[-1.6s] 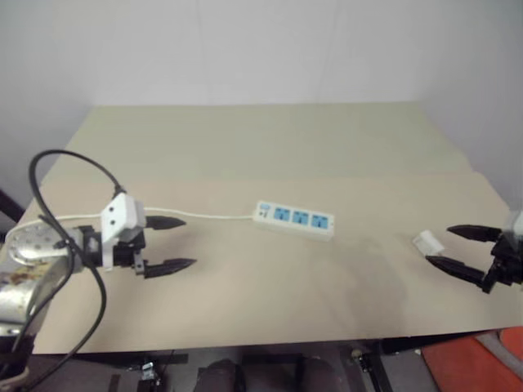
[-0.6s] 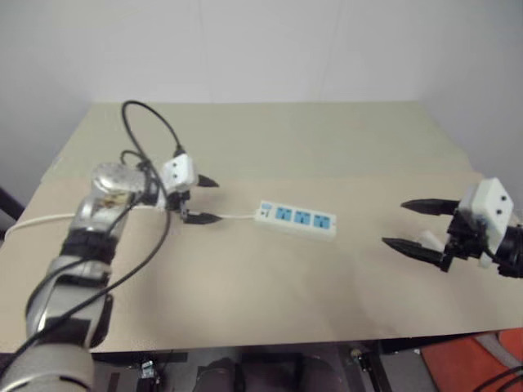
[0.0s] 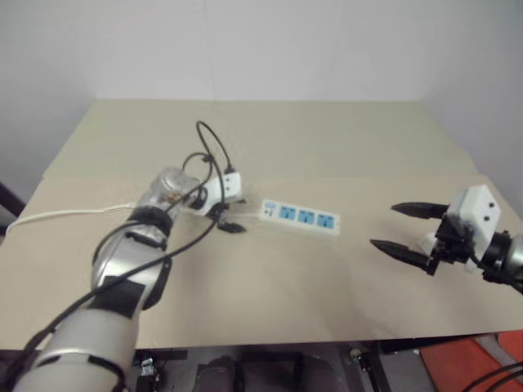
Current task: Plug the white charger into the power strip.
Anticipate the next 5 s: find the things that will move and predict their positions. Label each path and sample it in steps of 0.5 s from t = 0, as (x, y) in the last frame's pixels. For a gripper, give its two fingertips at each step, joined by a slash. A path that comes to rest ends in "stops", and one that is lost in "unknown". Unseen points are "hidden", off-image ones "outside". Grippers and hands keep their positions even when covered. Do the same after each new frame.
white power strip with blue sockets: (300, 219) (293, 218) (287, 218) (284, 226) (292, 231) (292, 231) (292, 231) (292, 230) (289, 234) (296, 244) (299, 246)
left gripper: (247, 202)/(247, 230) (242, 210)/(243, 228) (237, 218)/(239, 225) (234, 234)/(237, 238) (244, 242)/(248, 253) (230, 216)/(238, 249) (260, 211)/(269, 242) (268, 218)/(276, 246) (264, 223)/(274, 250) (271, 229)/(279, 259) (276, 227)/(285, 259)
right gripper: (390, 208)/(369, 240) (393, 210)/(371, 242) (396, 213)/(373, 245) (393, 216)/(371, 247) (392, 216)/(370, 248) (391, 219)/(369, 251) (378, 211)/(358, 242) (378, 212)/(357, 243) (380, 215)/(360, 246) (387, 212)/(367, 241) (388, 208)/(367, 239)

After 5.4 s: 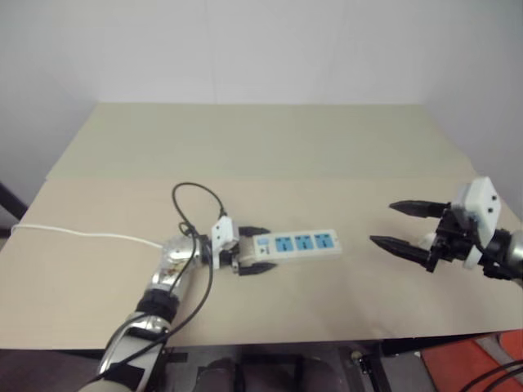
white power strip with blue sockets: (297, 246) (296, 248) (301, 254) (309, 264) (309, 264) (307, 263) (306, 263) (304, 263) stops
white charger: (435, 247) (433, 247) (437, 249) (439, 250) (439, 250) (437, 249) (435, 248) (432, 248) (427, 243) (352, 196) (295, 224)
left gripper: (270, 231)/(278, 265) (270, 235)/(276, 263) (274, 240)/(279, 269) (281, 248)/(285, 278) (281, 248)/(285, 278) (279, 248)/(284, 278) (278, 248)/(283, 278) (275, 248)/(281, 278) (274, 248)/(279, 278) stops
right gripper: (388, 206)/(369, 237) (393, 204)/(373, 234) (417, 205)/(398, 226) (437, 196)/(433, 198) (436, 220)/(431, 227) (420, 230)/(414, 238) (416, 239)/(410, 248) (417, 244)/(411, 252) (412, 237)/(407, 243) (344, 188)/(337, 197) (288, 215)/(281, 226)

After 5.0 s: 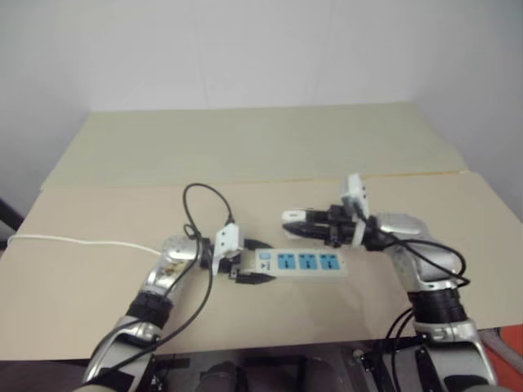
white charger: (295, 224) (274, 245) (275, 242) (279, 241) (279, 244) (285, 248) (291, 250) (287, 251) (284, 244) stops
right gripper: (288, 215)/(281, 226) (268, 236)/(262, 250) (270, 234)/(263, 246) (275, 234)/(268, 246) (275, 237)/(268, 249) (280, 239)/(273, 253) (285, 241)/(279, 256) (282, 241)/(275, 257) (280, 235)/(273, 250) stops

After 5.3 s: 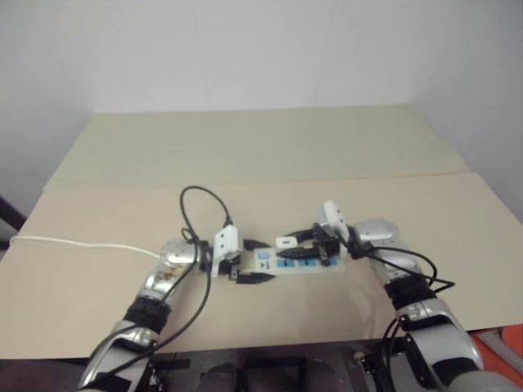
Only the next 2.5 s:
left gripper: (271, 247)/(276, 276) (270, 247)/(275, 276) (270, 246)/(275, 279) (260, 235)/(263, 272) (236, 230)/(240, 268) (227, 237)/(230, 276)
right gripper: (282, 238)/(275, 254) (278, 236)/(276, 263) (291, 229)/(292, 260) (315, 218)/(313, 248) (362, 222)/(355, 250) (395, 238)/(386, 265)

